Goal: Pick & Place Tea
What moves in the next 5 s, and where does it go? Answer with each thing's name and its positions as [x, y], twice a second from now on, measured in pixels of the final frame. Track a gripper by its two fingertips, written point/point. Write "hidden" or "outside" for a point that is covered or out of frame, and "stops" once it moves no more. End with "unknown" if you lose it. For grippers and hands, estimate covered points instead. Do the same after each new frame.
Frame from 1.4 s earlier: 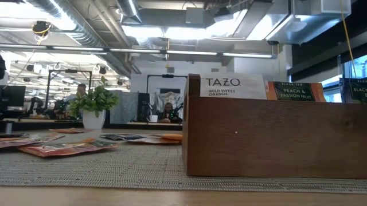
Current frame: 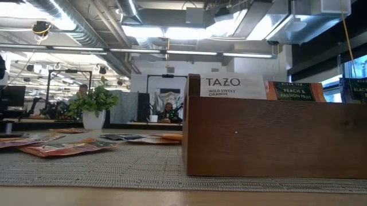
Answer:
orange peach tea packet: hidden hidden hidden [199, 9] [209, 27] [214, 35] [217, 39] [222, 39] [251, 38] [279, 37] [304, 42]
robot's left gripper: outside outside outside [183, 12]/[183, 12] [197, 28]/[197, 27] [204, 36]/[204, 36] [203, 36]/[203, 36] [203, 35]/[203, 35] [202, 16]/[202, 6] outside outside
robot's right gripper: outside outside outside outside/[228, 1] outside/[224, 11] [221, 13]/[218, 25] [216, 18]/[215, 23] [216, 19]/[216, 20] outside outside [310, 11]/[310, 11]

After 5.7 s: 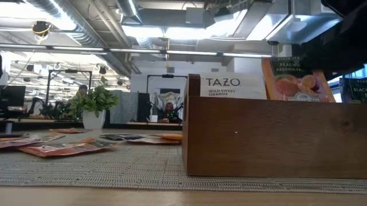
orange peach tea packet: [299, 86] [302, 94] [301, 105] [299, 113] [299, 113] [299, 113] [299, 113] [299, 113] [299, 113] [299, 113] [304, 113]
robot's left gripper: outside outside outside [200, 20]/[204, 10] [219, 68]/[222, 60] [207, 74]/[209, 66] [193, 88]/[194, 81] [194, 85]/[194, 85] [196, 107]/[196, 107] [195, 122]/[196, 122] [205, 133]/[205, 133]
robot's right gripper: [301, 58]/[301, 59] [307, 57]/[303, 60] outside/[287, 7] [260, 25]/[259, 31] [246, 48]/[246, 56] [248, 58]/[249, 66] [248, 57]/[249, 66] [249, 58]/[251, 68] [248, 58]/[251, 68] [243, 89]/[247, 99] [241, 111]/[247, 122]

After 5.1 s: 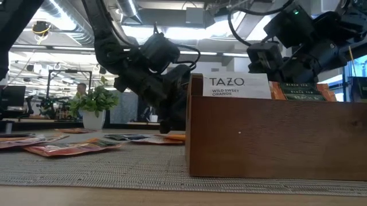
robot's left gripper: [204, 133]/[204, 133] [202, 138]/[202, 138] [203, 138]/[203, 138] [195, 124]/[195, 124] [190, 136]/[190, 136] [190, 142]/[190, 142] stops
robot's right gripper: [240, 110]/[246, 121] [229, 97]/[240, 117] [226, 89]/[237, 113] [224, 91]/[237, 113] [229, 99]/[245, 118] [227, 100]/[244, 119] [222, 117]/[241, 136] [212, 113]/[230, 132] [217, 118]/[236, 137] [219, 120]/[233, 135] [223, 125]/[228, 130]

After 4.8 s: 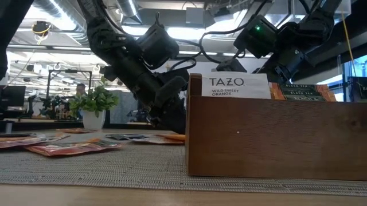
orange peach tea packet: hidden hidden hidden [236, 55] hidden [322, 34] [322, 57] [328, 56] [332, 57] [334, 57] [336, 58]
robot's left gripper: [192, 141]/[192, 141] [193, 138]/[193, 138] [199, 106]/[199, 106] [189, 61]/[189, 60] [181, 65]/[181, 64] [179, 59]/[179, 59] [177, 55]/[177, 55] [175, 58]/[175, 58] stops
robot's right gripper: [222, 124]/[229, 131] [222, 123]/[224, 126] [218, 112]/[218, 112] [247, 39]/[247, 40] outside [343, 15]/[341, 17] [338, 36]/[336, 37] [349, 34]/[347, 35] [350, 34]/[348, 35] [358, 31]/[356, 32] [361, 29]/[352, 34]

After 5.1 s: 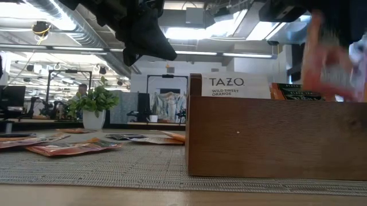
orange peach tea packet: [337, 58] [319, 122] stops
orange peach tea packet: hidden hidden hidden hidden hidden hidden hidden hidden hidden [245, 25] [269, 41]
robot's left gripper: [175, 58]/[175, 58] [175, 58]/[175, 58] [177, 62]/[177, 62] [176, 109]/[176, 109] [187, 123]/[187, 123] [185, 132]/[185, 132] [184, 137]/[184, 137] [184, 137]/[184, 137] [182, 127]/[182, 127] [187, 72]/[187, 72] [187, 66]/[187, 66]
robot's right gripper: [362, 29]/[351, 35] [333, 30]/[321, 37] outside [222, 66]/[223, 67] [218, 95]/[224, 105] [211, 102]/[219, 116] [209, 118]/[218, 131] [211, 119]/[215, 126] [212, 121]/[213, 121] [232, 51]/[233, 52] outside

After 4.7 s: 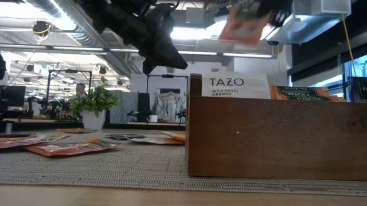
orange peach tea packet: [245, 25] [285, 52] [326, 78] [337, 101] [333, 114] [332, 118] stops
robot's left gripper: [187, 67]/[187, 67] [187, 66]/[187, 66] [188, 61]/[188, 61] [188, 61]/[188, 60] [188, 61]/[188, 61] [189, 59]/[189, 59] [189, 69]/[189, 69] [199, 114]/[200, 114] [211, 125]/[211, 125] [207, 130]/[207, 130] [204, 138]/[204, 138]
robot's right gripper: [260, 9]/[260, 10] outside [360, 49]/[360, 49] [360, 75]/[358, 76] outside/[341, 80] outside/[285, 11] [235, 25]/[232, 37] [222, 88]/[232, 99] [229, 106]/[240, 116] [228, 111]/[239, 121] [228, 124]/[241, 134]

